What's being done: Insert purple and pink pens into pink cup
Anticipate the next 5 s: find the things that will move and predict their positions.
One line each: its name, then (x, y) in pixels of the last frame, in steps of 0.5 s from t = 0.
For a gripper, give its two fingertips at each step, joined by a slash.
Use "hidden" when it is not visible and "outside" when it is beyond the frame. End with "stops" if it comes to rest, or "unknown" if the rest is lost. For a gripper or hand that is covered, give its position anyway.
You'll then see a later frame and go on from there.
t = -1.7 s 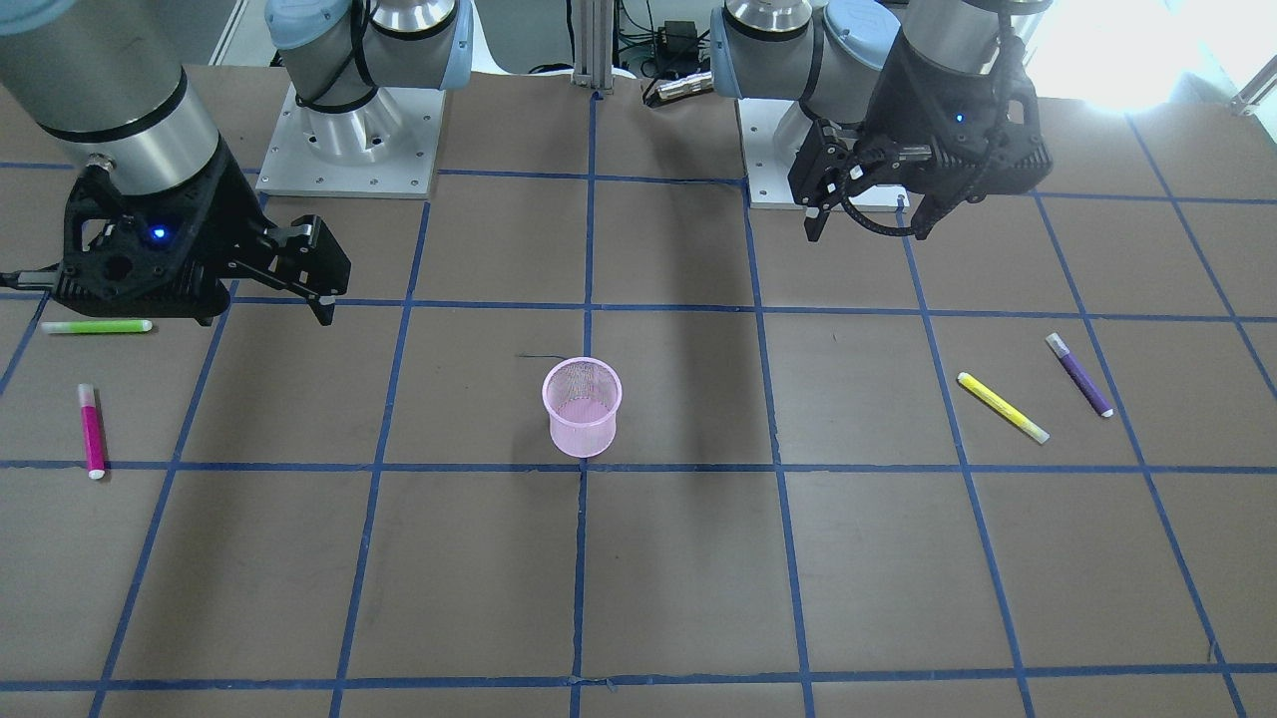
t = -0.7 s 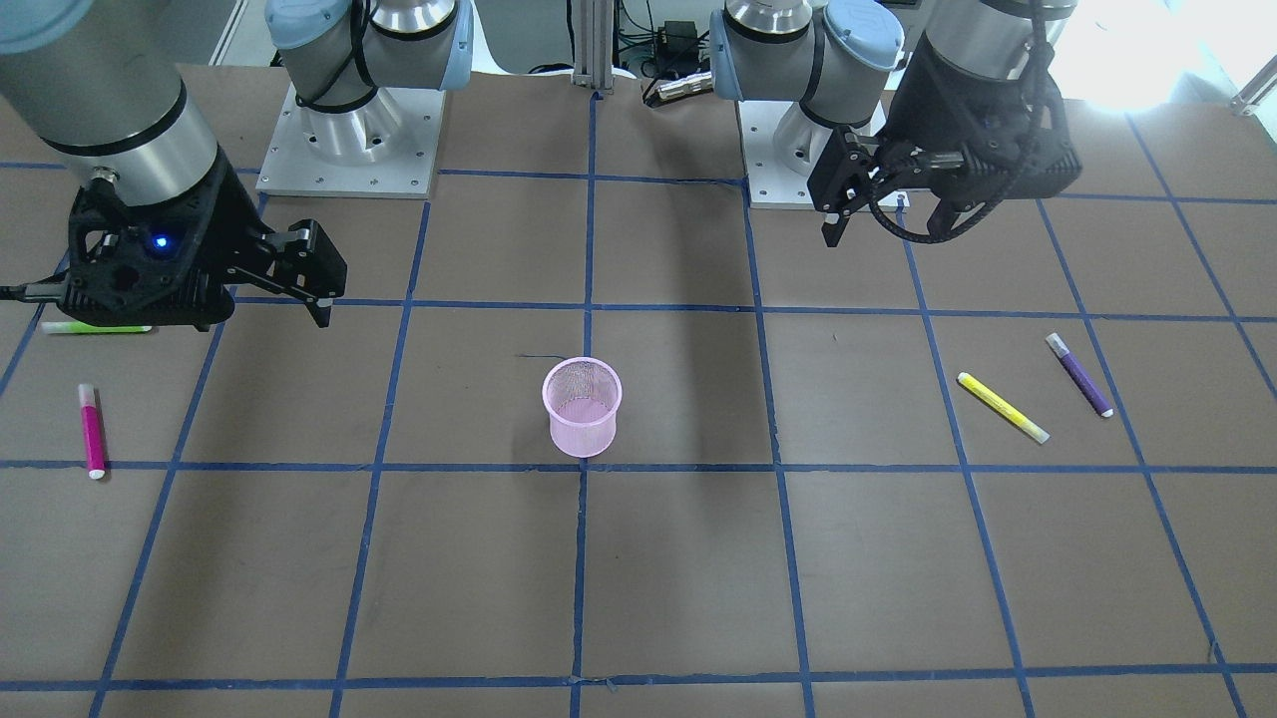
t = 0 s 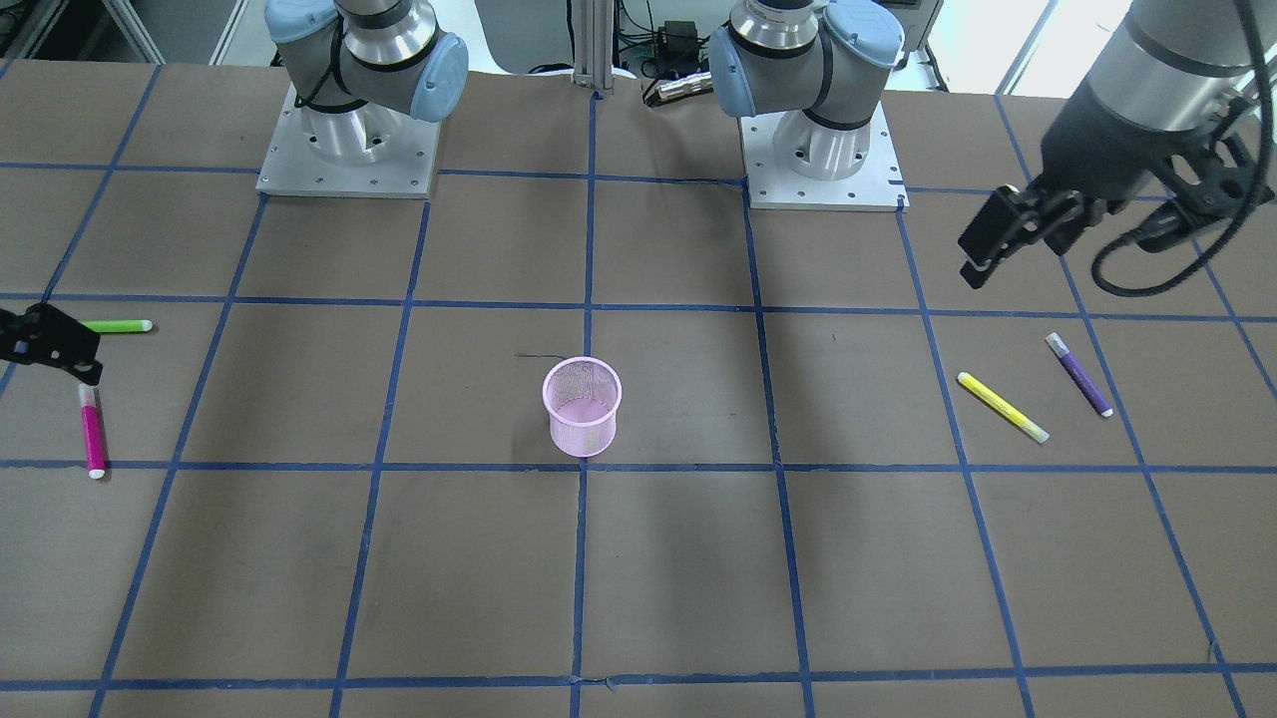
pink pen: (92, 431) (92, 431) (92, 431) (92, 431) (74, 440) (56, 450) (37, 460) (201, 485) (381, 513) (472, 487) (525, 438)
purple pen: (1079, 375) (1079, 375) (1079, 375) (1079, 375) (1078, 375) (1076, 375) (1074, 375) (1072, 375) (1070, 375) (1055, 362) (1035, 344)
robot's left gripper: (1045, 252)/(968, 281) (1139, 280)/(1083, 319) (1163, 341)/(1112, 380) (1130, 366)/(1087, 401) (1097, 364)/(1058, 396) (1093, 374)/(1057, 403) (1080, 383)/(1059, 401) (1075, 386)/(1063, 395) (1072, 384)/(1069, 387) (1083, 380)/(1080, 383) (1085, 365)/(1082, 368)
robot's right gripper: (99, 375)/(0, 379) (90, 445)/(0, 453) (114, 448)/(34, 457) (115, 447)/(47, 455) (114, 451)/(58, 459) (96, 455)/(77, 457) (48, 478)/(32, 479) (96, 537)/(77, 541) (378, 545)/(359, 551) (546, 478)/(529, 482) (580, 414)/(563, 418)

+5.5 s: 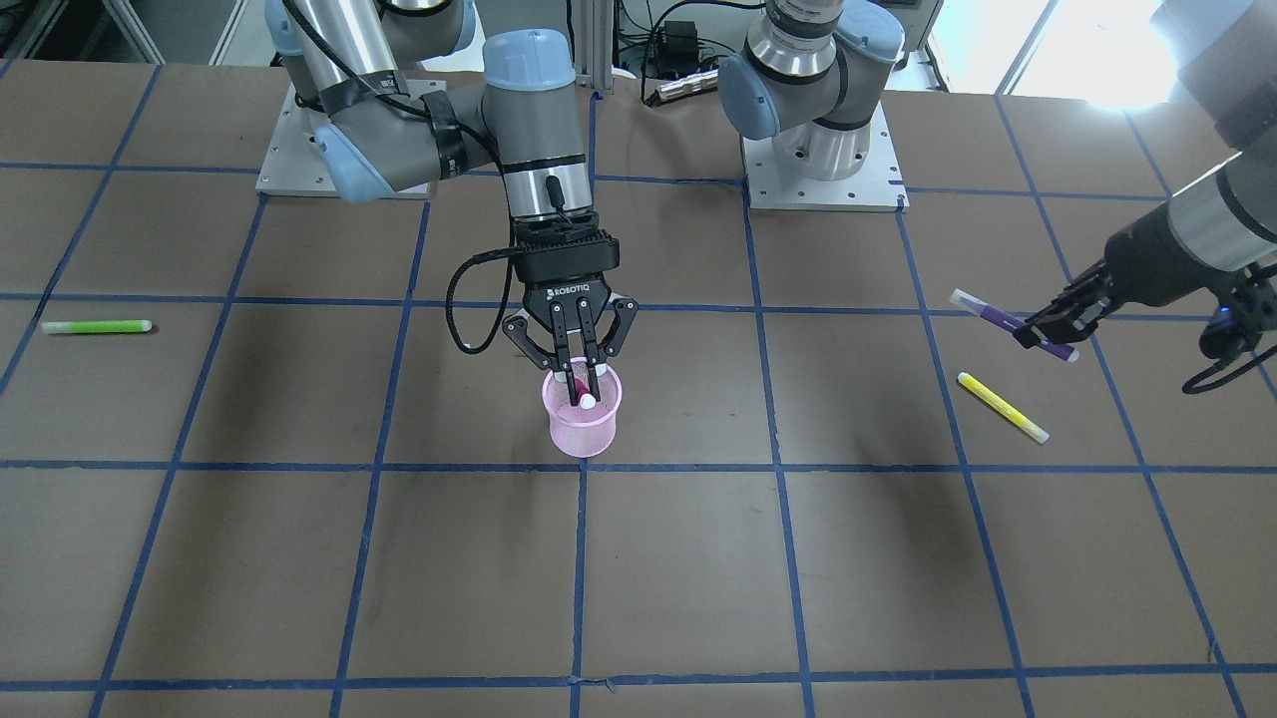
purple pen: (1014, 325) (909, 315) (806, 306) (732, 328) (658, 350) (637, 361) (625, 370) (614, 380) (604, 389) (595, 399) (591, 403)
robot's left gripper: (1024, 336)/(1021, 340) (932, 314)/(930, 319) (824, 313)/(822, 319) (743, 321)/(741, 327) (669, 349)/(668, 355) (636, 361)/(635, 367) (636, 367)/(635, 373) (628, 377)/(627, 383) (616, 378)/(615, 385) (627, 345)/(616, 407) (721, 303)/(693, 374)
robot's right gripper: (591, 400)/(575, 403) (591, 411)/(576, 413) (595, 415)/(529, 426) (506, 465)/(421, 472) (334, 503)/(235, 508) (280, 439)/(170, 443) (299, 367)/(194, 370) stops

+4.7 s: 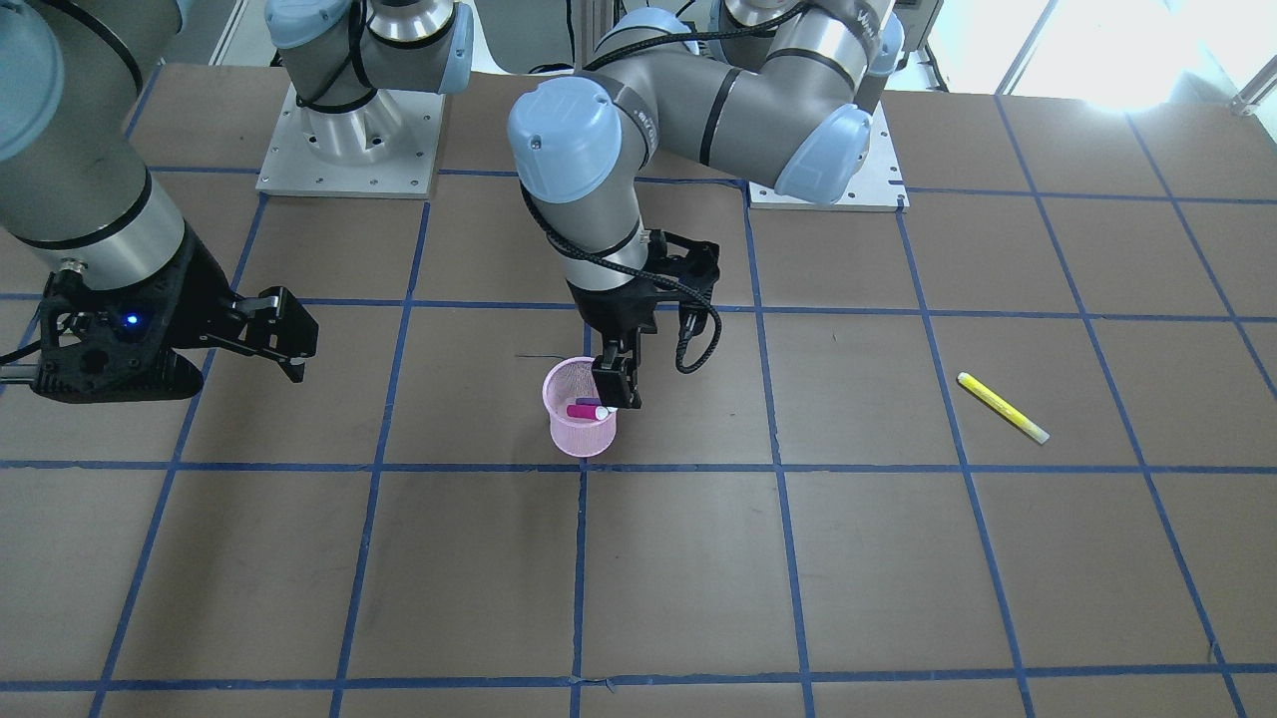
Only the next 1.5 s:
robot's left gripper: (650, 334)/(634, 402) (785, 275)/(745, 343) (924, 236)/(847, 275) (948, 256)/(855, 262)
robot's right gripper: (296, 373)/(190, 378) (293, 373)/(186, 377) (292, 355)/(183, 352) (303, 344)/(193, 339)

